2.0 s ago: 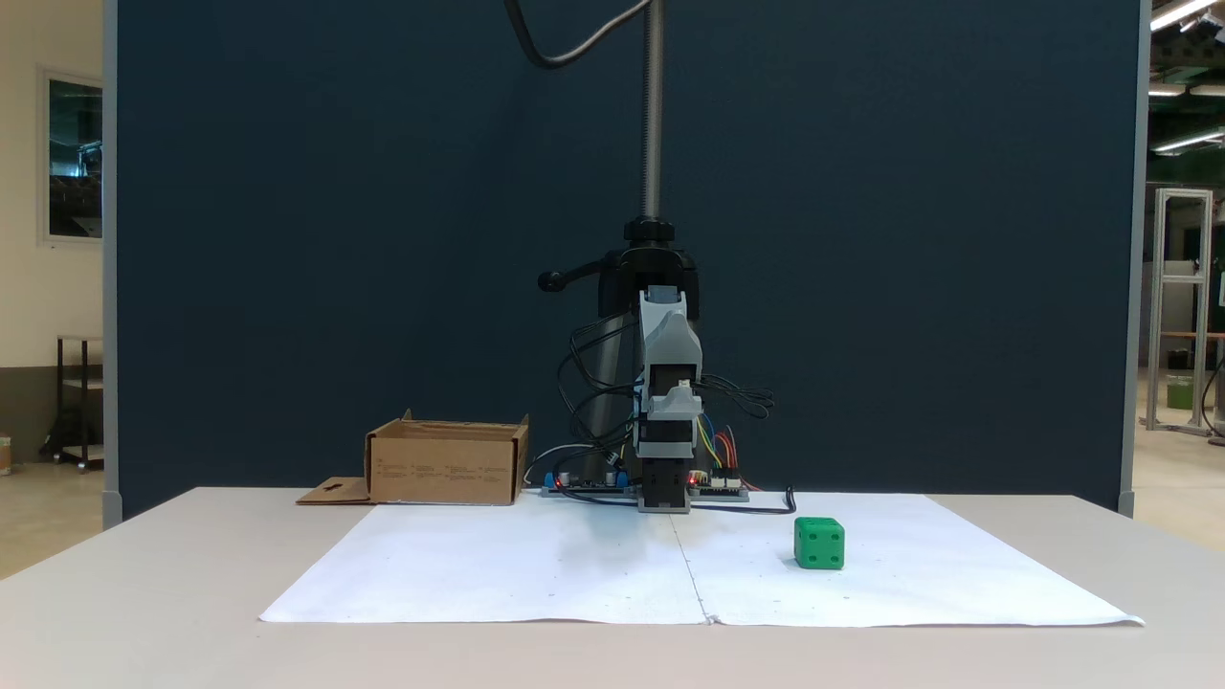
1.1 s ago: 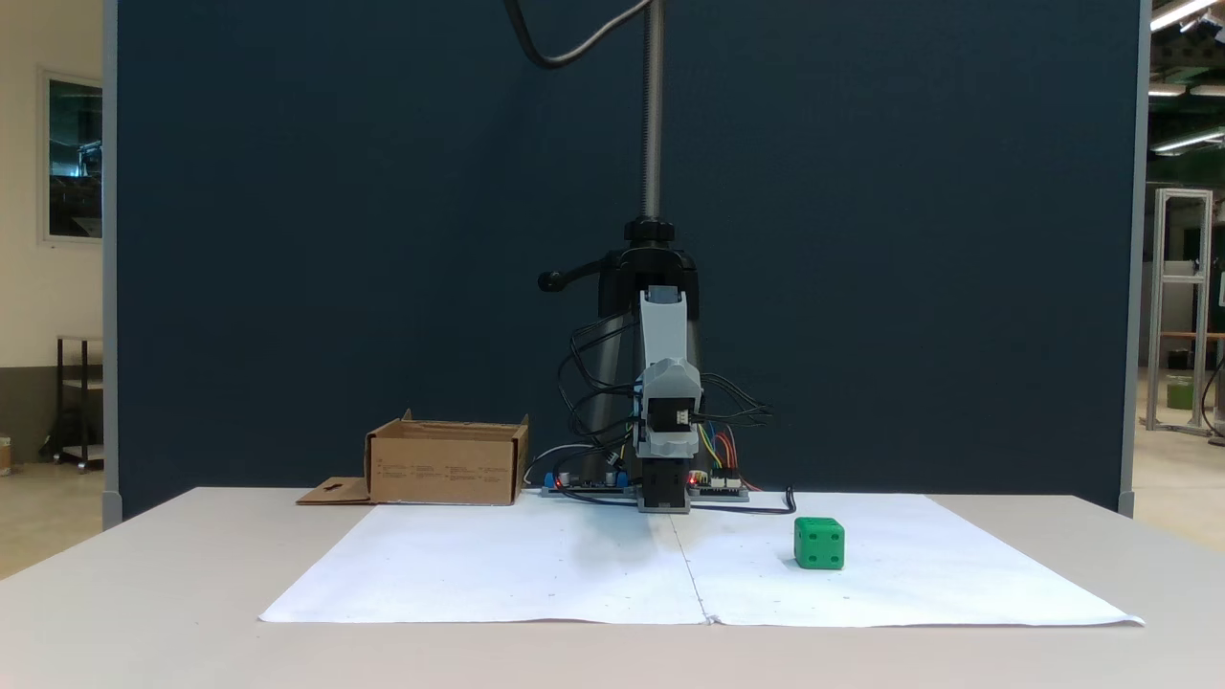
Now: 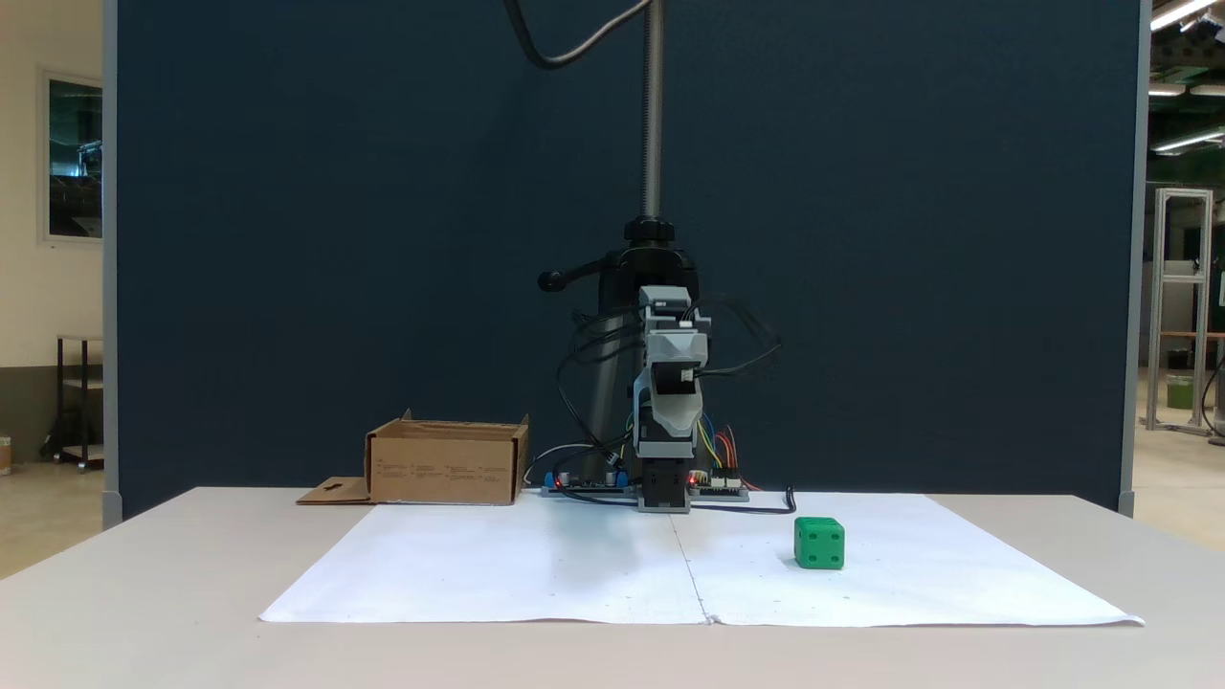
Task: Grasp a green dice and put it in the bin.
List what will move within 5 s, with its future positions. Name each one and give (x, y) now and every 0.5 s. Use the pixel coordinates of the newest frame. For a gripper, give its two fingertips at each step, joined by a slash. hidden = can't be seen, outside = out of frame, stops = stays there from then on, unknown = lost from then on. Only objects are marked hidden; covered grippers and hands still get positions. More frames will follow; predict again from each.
gripper: (688, 255)/(687, 318) (764, 203)/(738, 267) (838, 380)/(785, 404) (854, 389)/(796, 411) (897, 432)/(832, 445) (918, 467)/(851, 478) (949, 479)/(881, 494) (954, 496)/(884, 510) (957, 537)/(886, 547) (959, 549)/(888, 559) (951, 553)/(892, 561)

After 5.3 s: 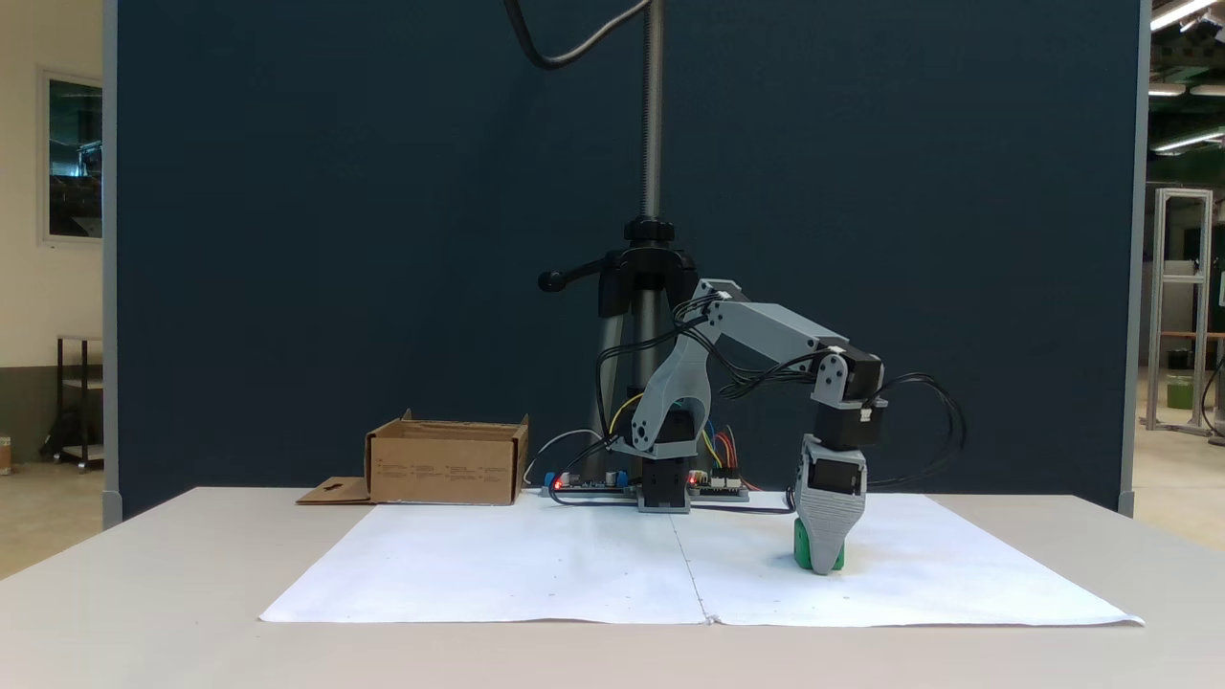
green dice: (819, 544) (819, 544) (819, 544) (723, 495) (628, 446) (554, 429) (487, 421) (446, 415) hidden hidden hidden
gripper: (950, 564)/(893, 571) (946, 567)/(896, 573) (940, 569)/(891, 575) (928, 569)/(892, 574) (678, 414)/(654, 430) (377, 343)/(395, 367) (372, 338)/(386, 358) (374, 391)/(385, 408) (370, 383)/(386, 408) (339, 248)/(351, 285) (461, 170)/(468, 238)

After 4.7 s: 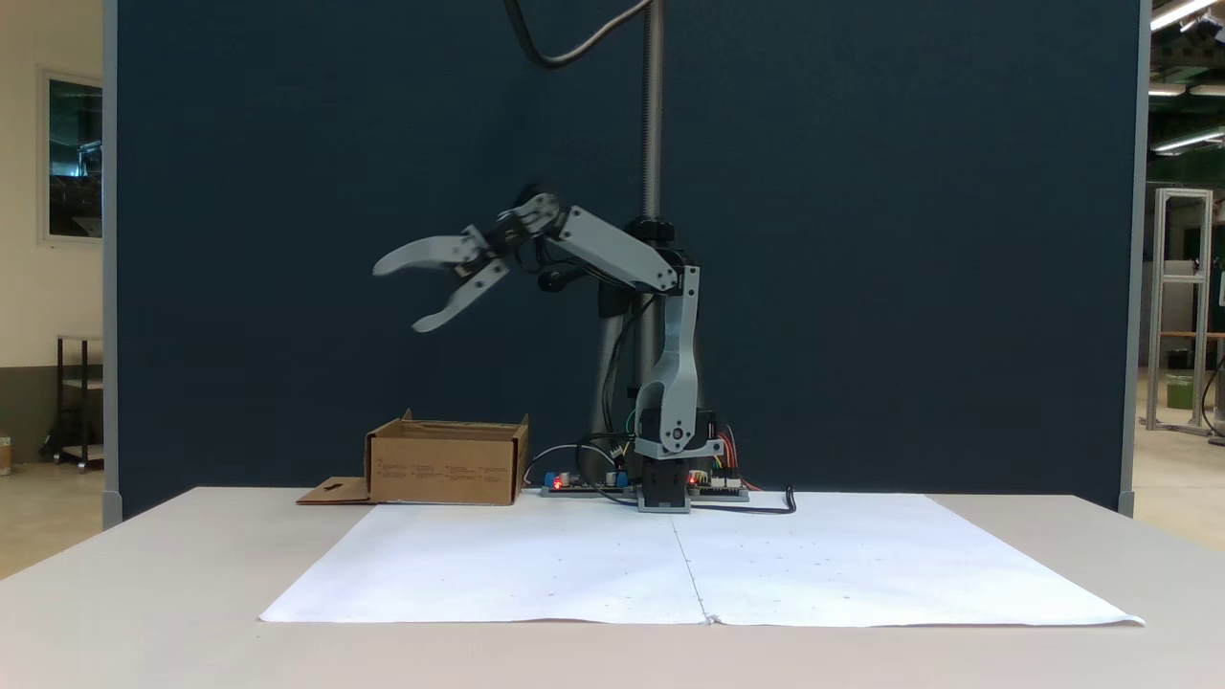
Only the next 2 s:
gripper: (356, 188)/(366, 239) (570, 233)/(571, 299) (673, 302)/(669, 365) (673, 364)/(669, 425) (670, 354)/(669, 415)

